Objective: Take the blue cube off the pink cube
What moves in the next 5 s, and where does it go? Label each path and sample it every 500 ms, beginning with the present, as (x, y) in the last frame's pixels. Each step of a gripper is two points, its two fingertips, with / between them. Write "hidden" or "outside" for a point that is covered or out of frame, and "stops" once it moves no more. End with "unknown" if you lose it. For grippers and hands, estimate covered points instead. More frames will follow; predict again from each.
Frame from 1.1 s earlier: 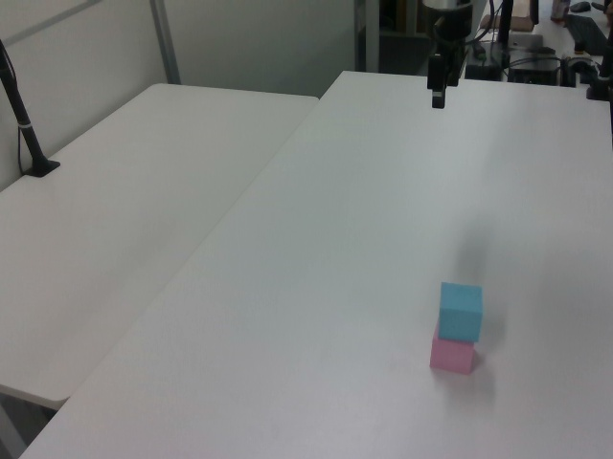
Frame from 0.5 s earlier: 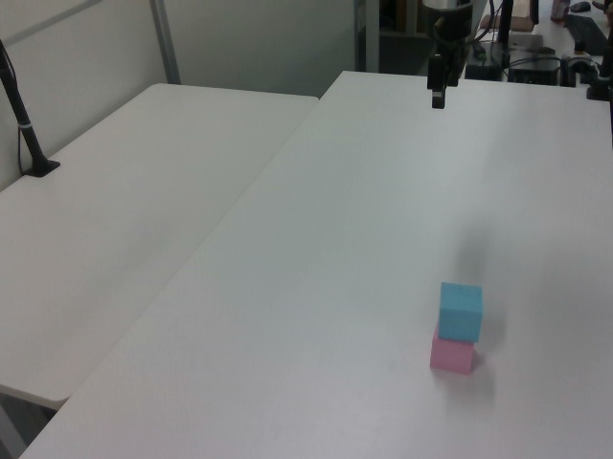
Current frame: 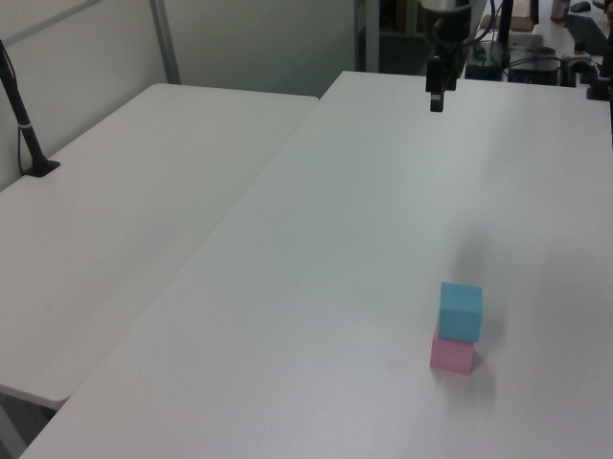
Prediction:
blue cube: (460, 312) (460, 312) (460, 312) (460, 312) (453, 293) (438, 231) (446, 194) (471, 199) (478, 221) (476, 228) (476, 228)
gripper: (448, 91)/(436, 111) (447, 141)/(441, 167) (465, 239)/(466, 276) (465, 285)/(468, 327) (462, 298)/(463, 325) (445, 221)/(444, 242) (442, 168)/(441, 184) (480, 192)/(483, 208) (484, 215)/(486, 231) (482, 214)/(483, 239) (460, 166)/(457, 192)

